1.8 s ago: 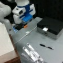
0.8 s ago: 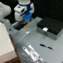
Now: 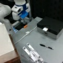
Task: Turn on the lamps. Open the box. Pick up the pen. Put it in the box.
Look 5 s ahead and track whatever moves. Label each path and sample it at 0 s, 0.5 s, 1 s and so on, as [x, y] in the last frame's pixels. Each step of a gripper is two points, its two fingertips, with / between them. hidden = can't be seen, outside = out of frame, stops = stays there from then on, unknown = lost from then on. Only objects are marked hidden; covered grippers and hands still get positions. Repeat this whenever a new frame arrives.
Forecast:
gripper: [20, 21]/[26, 17] [19, 21]/[24, 17] [19, 23]/[24, 19] [19, 24]/[24, 20] [19, 25]/[24, 21] [21, 24]/[22, 22] [21, 25]/[21, 24] [23, 27]/[23, 27] [25, 30]/[25, 30] [25, 31]/[25, 31] [25, 32]/[25, 32]

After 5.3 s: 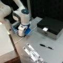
gripper: [26, 33]/[26, 33] [26, 34]/[26, 34] [25, 31]/[25, 31] [25, 28]/[25, 28] [25, 28]/[27, 26] [25, 27]/[30, 24] [28, 28]/[34, 24] [32, 28]/[38, 23] [37, 29]/[42, 23] [40, 31]/[45, 25] [43, 32]/[47, 25]

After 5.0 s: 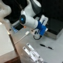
black box lid: [52, 25] [52, 25] [52, 25] [52, 25] [52, 25] [52, 25] [52, 25] [52, 25] [52, 25] [52, 24] [53, 21]
gripper: [43, 32]/[47, 25] [44, 33]/[47, 26] [44, 32]/[47, 25] [44, 32]/[48, 25] [45, 31]/[49, 24] [46, 31]/[49, 24] [46, 31]/[49, 24] [47, 30]/[48, 26] [47, 28]/[47, 27] [47, 27]/[47, 26] [47, 24]/[48, 23]

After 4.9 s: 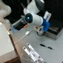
black box lid: [53, 22] [53, 20] [54, 17] [54, 15] [55, 14] [55, 13] [55, 13] [55, 13] [55, 13] [55, 12] [55, 12]
gripper: [47, 25]/[48, 24] [48, 22]/[49, 21] [50, 18]/[50, 17] [51, 14]/[51, 13] [52, 12]/[53, 11] [54, 9]/[54, 8] [55, 7]/[55, 6] [57, 5]/[58, 2] [56, 6]/outside [57, 6]/outside [57, 6]/outside

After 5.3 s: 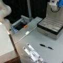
gripper: [58, 6]/outside [58, 6]/outside [57, 6]/outside [53, 8]/outside [50, 14]/[54, 5] [47, 19]/[50, 11] [44, 25]/[46, 19] [45, 29]/[45, 23] [44, 35]/[42, 28] [43, 37]/[42, 31] [44, 40]/[42, 33]

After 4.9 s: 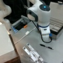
black pen: [47, 47] [47, 47] [47, 47] [47, 47] [47, 47] [47, 47] [47, 47] [47, 47] [46, 47] [46, 46] [46, 45]
gripper: [44, 40]/[42, 33] [44, 42]/[43, 36] [45, 46]/[43, 39] [45, 48]/[43, 42] [44, 48]/[43, 42] [44, 49]/[43, 42] [45, 50]/[43, 43] [45, 50]/[44, 43] [45, 49]/[45, 46] [45, 47]/[45, 46] [45, 44]/[44, 43]

